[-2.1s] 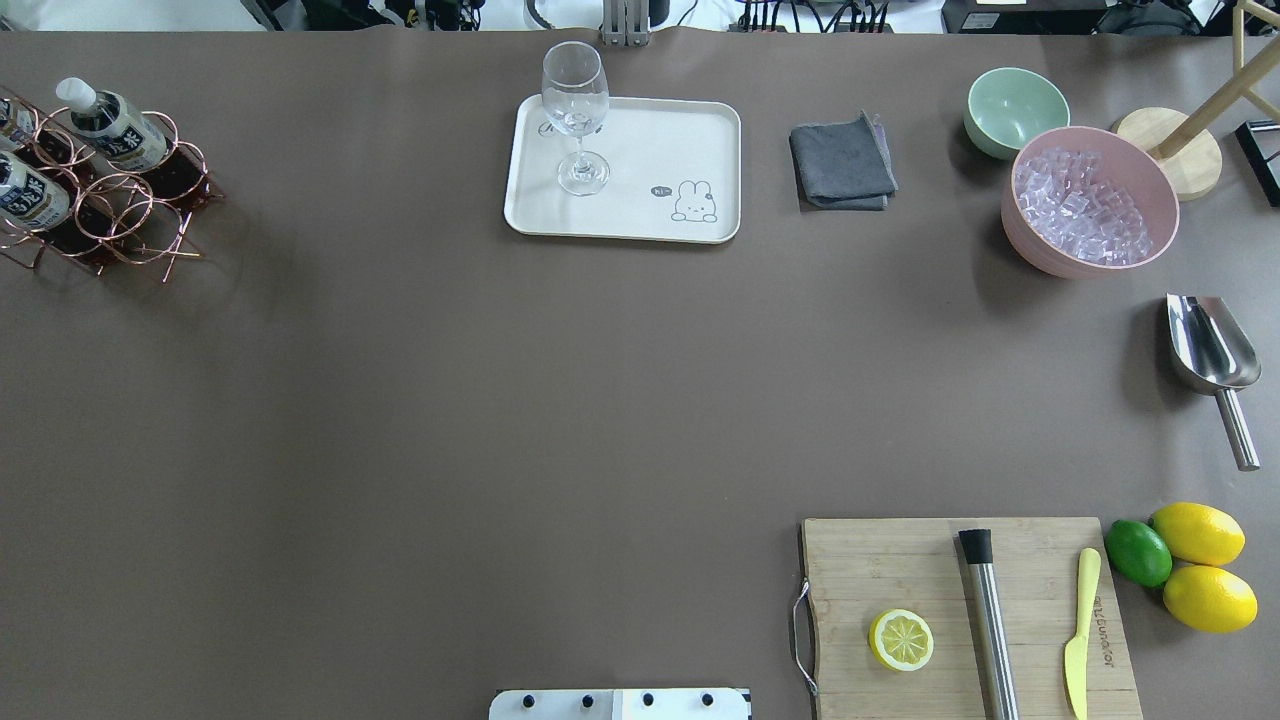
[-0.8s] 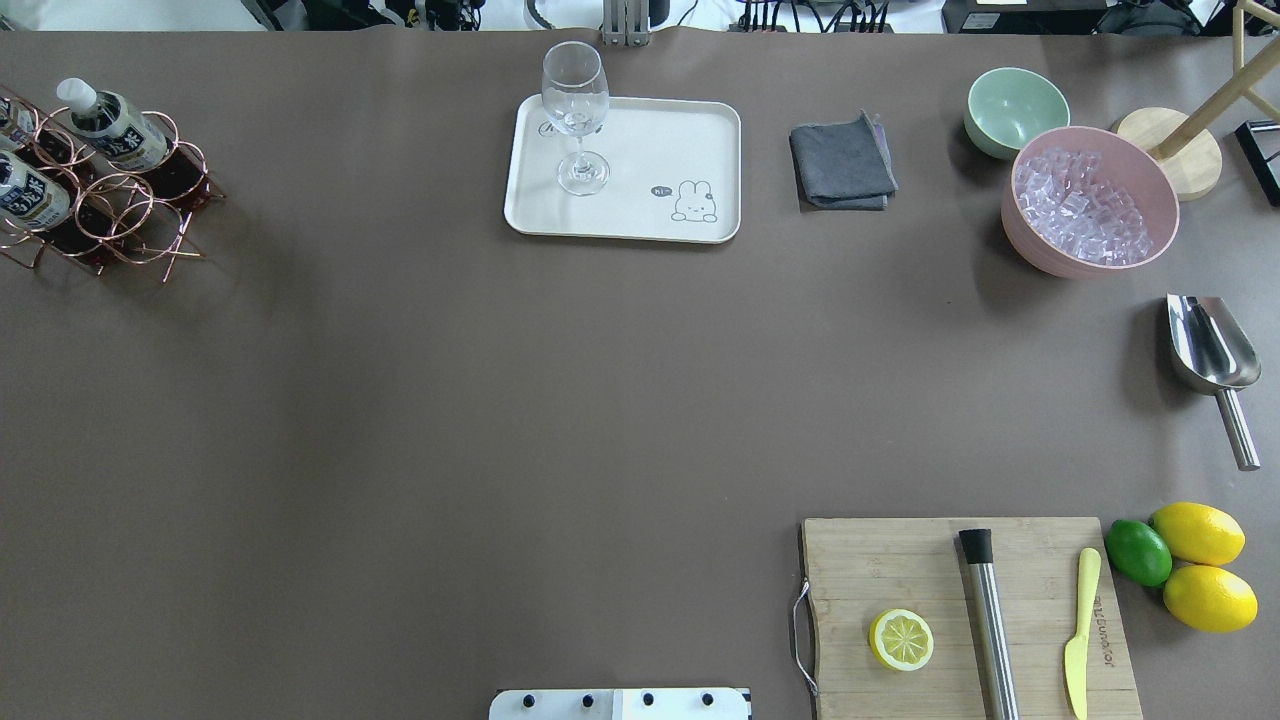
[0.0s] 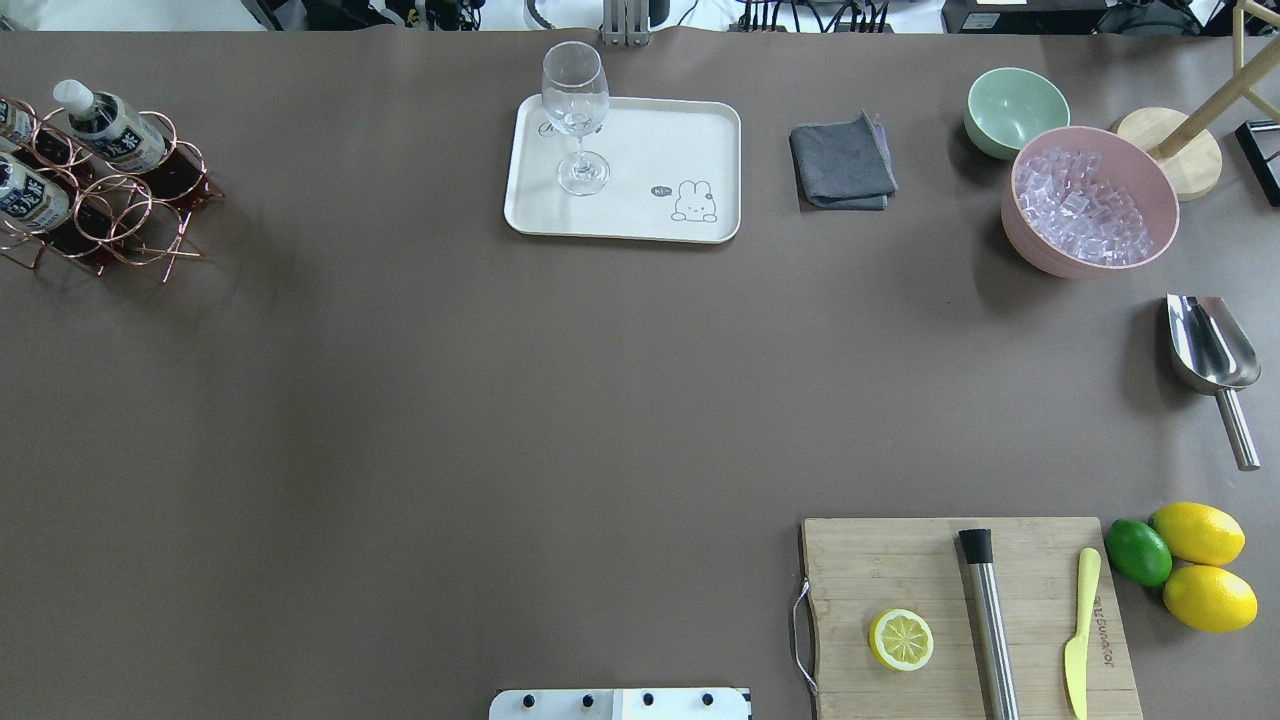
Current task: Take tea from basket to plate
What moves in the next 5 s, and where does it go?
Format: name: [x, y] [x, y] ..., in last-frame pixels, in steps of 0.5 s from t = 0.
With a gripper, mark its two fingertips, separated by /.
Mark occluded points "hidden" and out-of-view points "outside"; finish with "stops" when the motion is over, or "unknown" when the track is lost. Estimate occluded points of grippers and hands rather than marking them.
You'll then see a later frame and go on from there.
copper wire basket: [96, 188] [90, 184] [111, 158] [199, 162] [364, 218] [533, 319] [602, 359] stops
tea bottle with white cap: [136, 146] [138, 133] [161, 104] [283, 110] [451, 172] [620, 273] [685, 315] stops
tea bottle with white cap: [42, 204] [36, 195] [63, 168] [176, 174] [353, 240] [526, 343] [598, 388] stops
tea bottle with white cap: [24, 134] [17, 138] [25, 113] [109, 92] [286, 155] [457, 261] [525, 309] stops
robot's left gripper: outside outside outside [155, 3]/[153, 27] [400, 108]/[399, 132] [540, 205]/[541, 229] [584, 245]/[586, 270] stops
robot's right gripper: outside outside outside outside outside outside outside outside [1131, 226]/[1201, 206] [1017, 175]/[1088, 153] [864, 159]/[937, 144]

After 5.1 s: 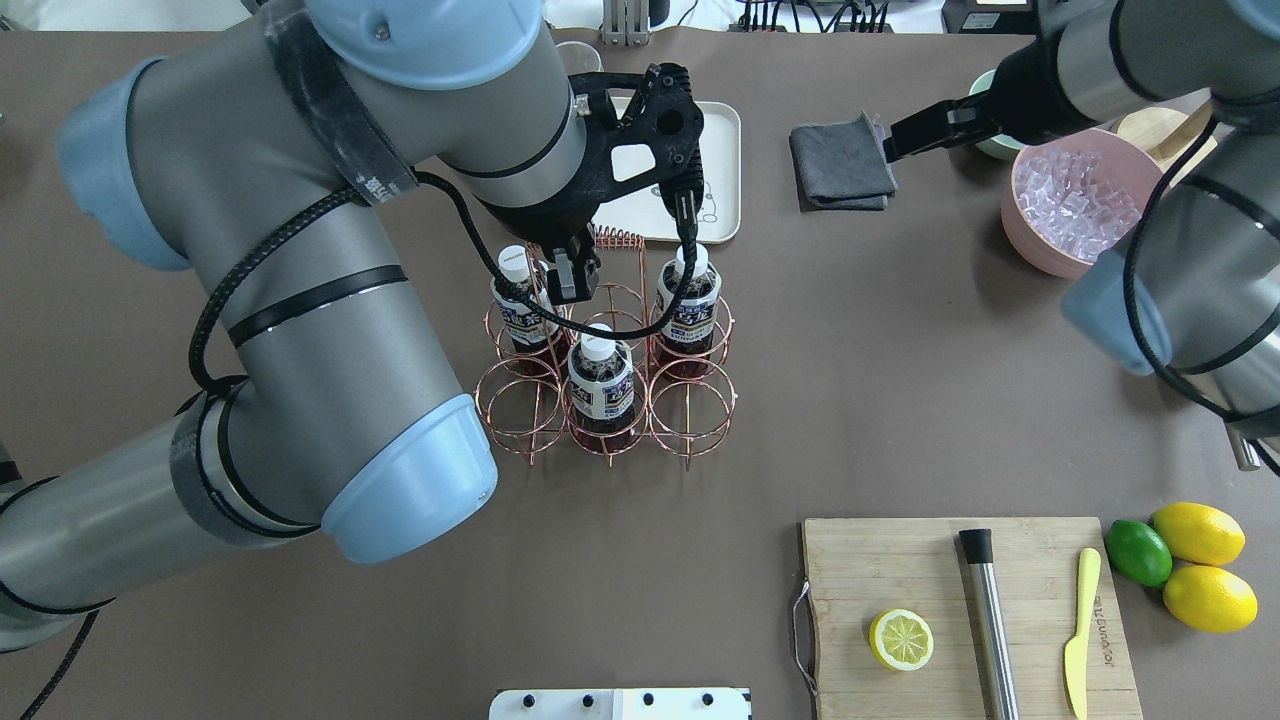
tea bottle with white cap: [688, 314] [686, 314] [686, 314] [686, 314] [686, 314] [686, 314] [686, 314] [685, 313] [684, 312] [690, 266] [705, 221]
robot's right gripper: [839, 170]/[913, 154] [742, 235]/[810, 213] [726, 279]/[781, 249] [703, 285]/[754, 246] [688, 271]/[737, 231] [673, 258]/[723, 218] [665, 258]/[715, 219] [647, 270]/[680, 245] [650, 260]/[673, 243] [662, 214]/[686, 195] [666, 146]/[692, 127]

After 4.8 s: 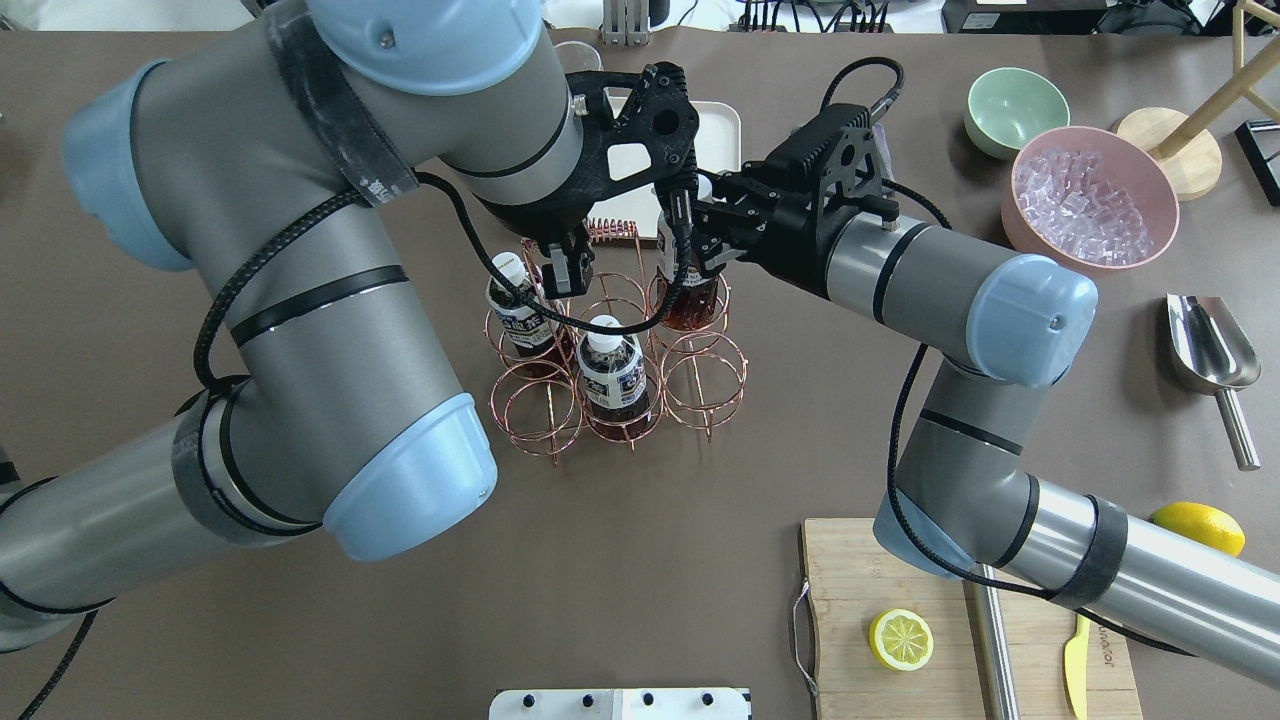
copper wire basket: [616, 352] [607, 358] [606, 358] [600, 339] [509, 253] [421, 211] [185, 180] [125, 181] [73, 202] [70, 198] [69, 189]
tea bottle with white cap: [690, 254] [729, 166] [798, 111] [828, 82] [759, 40] [736, 38] [694, 91] [688, 103] [692, 131] stops
tea bottle with white cap: [614, 378] [603, 385] [602, 386] [596, 365] [499, 279] [411, 232] [144, 187] [75, 188] [19, 229] [17, 224] [18, 217]
tea bottle with white cap: [524, 314] [522, 312] [522, 312] [514, 295] [423, 205] [339, 154] [94, 107] [34, 111] [3, 163] stops
robot's left gripper: [582, 241]/[584, 265] [582, 241]/[584, 265] [581, 240]/[584, 264] [559, 198]/[561, 223] [457, 113]/[458, 139] [257, 10]/[256, 36] outside outside outside outside outside
robot's right gripper: [661, 173]/[686, 154] [697, 94]/[724, 75] [789, 26]/[815, 9] [811, 9]/outside outside outside [666, 34]/[691, 23] [667, 58]/[692, 48] [671, 71]/[696, 60] [662, 79]/[722, 53] [693, 85]/[767, 53]

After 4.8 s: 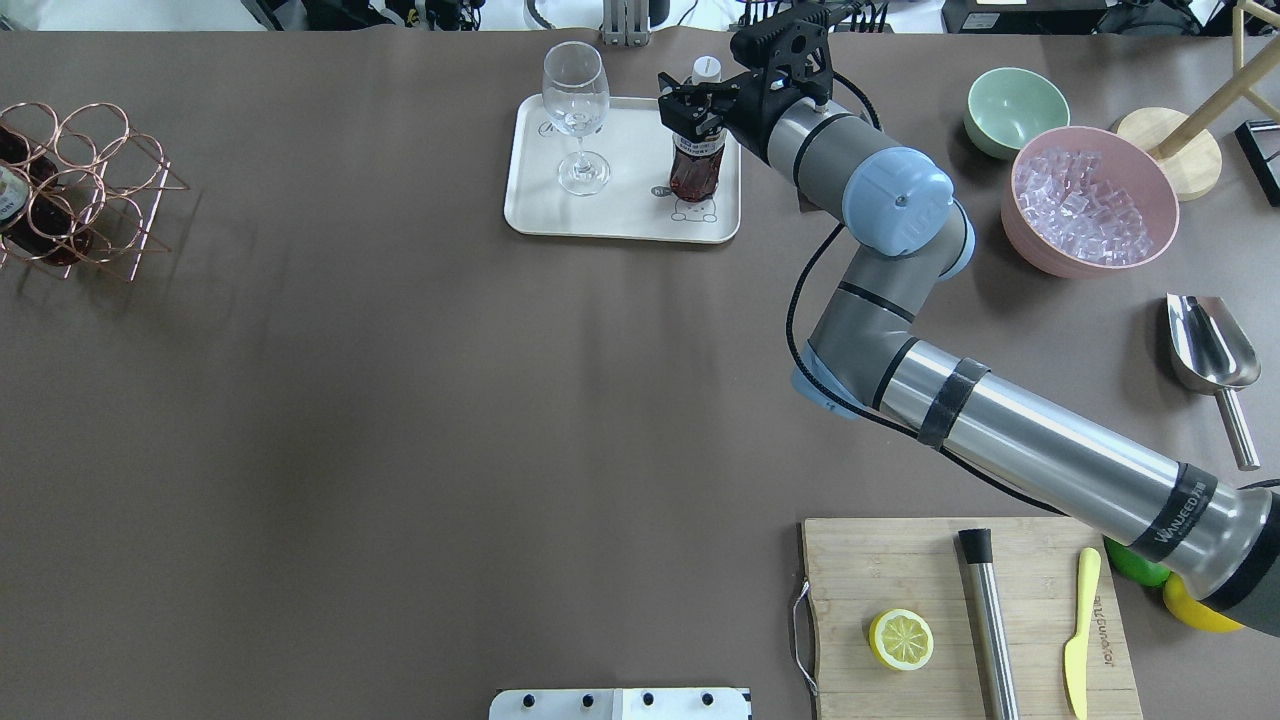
tea bottle with white cap: [4, 148] [2, 170] [2, 177] [2, 178] [2, 175] [5, 157] [7, 157] [6, 167] stops
robot's right gripper: [669, 79]/[739, 48] [783, 135]/[862, 105] [1030, 190]/[1118, 173] outside outside outside outside outside outside outside outside

